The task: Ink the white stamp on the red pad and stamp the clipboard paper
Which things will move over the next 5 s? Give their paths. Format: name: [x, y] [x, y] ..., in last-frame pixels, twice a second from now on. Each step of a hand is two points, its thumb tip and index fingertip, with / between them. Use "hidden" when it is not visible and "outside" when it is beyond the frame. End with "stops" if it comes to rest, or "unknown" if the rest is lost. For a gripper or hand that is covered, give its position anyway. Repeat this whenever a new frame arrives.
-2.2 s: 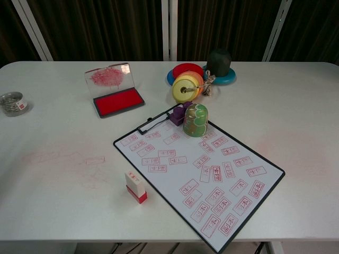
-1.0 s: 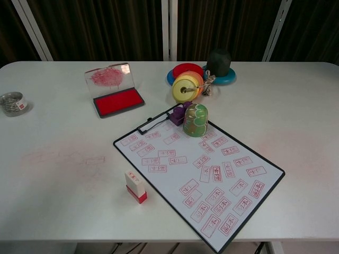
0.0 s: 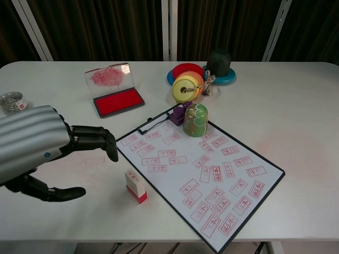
white stamp with red base: [136, 187] [136, 187] [136, 187] [136, 187] [135, 186] [134, 181] [130, 153] [114, 95] [121, 87] [115, 91] [114, 95]
silver and black robot hand: [84, 192]/[115, 160] [111, 191]/[140, 166] [125, 189]/[147, 170] [128, 189]/[145, 175] [130, 190]/[143, 178] [131, 185]/[139, 175] [127, 155]/[133, 145] [113, 96]/[116, 87] [122, 86]/[122, 78] [117, 90]/[117, 82] [117, 96]/[117, 86]

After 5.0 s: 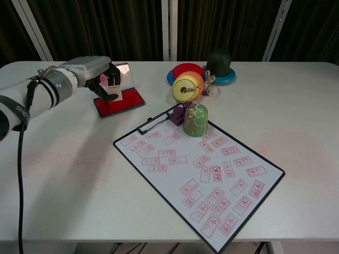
white stamp with red base: [114, 95] [117, 91] [136, 93] [156, 124] [164, 159] [167, 167] [167, 171] [168, 172] [168, 172] [157, 147] [111, 134]
silver and black robot hand: [117, 96]/[117, 86] [120, 94]/[120, 83] [138, 96]/[140, 84] [157, 128]/[162, 115] [163, 164]/[169, 151] [167, 173]/[173, 159] [167, 176]/[174, 163] [168, 178]/[175, 164] [168, 179]/[175, 165] [158, 154]/[164, 139] [112, 139]/[116, 125]

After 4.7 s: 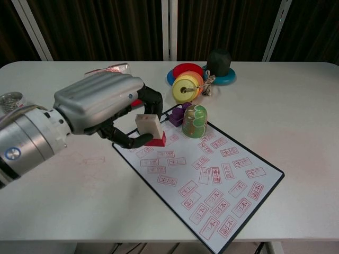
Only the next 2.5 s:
white stamp with red base: [150, 130] [84, 136] [67, 150] [67, 154] stops
silver and black robot hand: [151, 137]/[157, 121] [85, 141]/[88, 128] [68, 155]/[70, 142] [67, 158]/[70, 147] [65, 156]/[79, 141] [63, 152]/[79, 133]

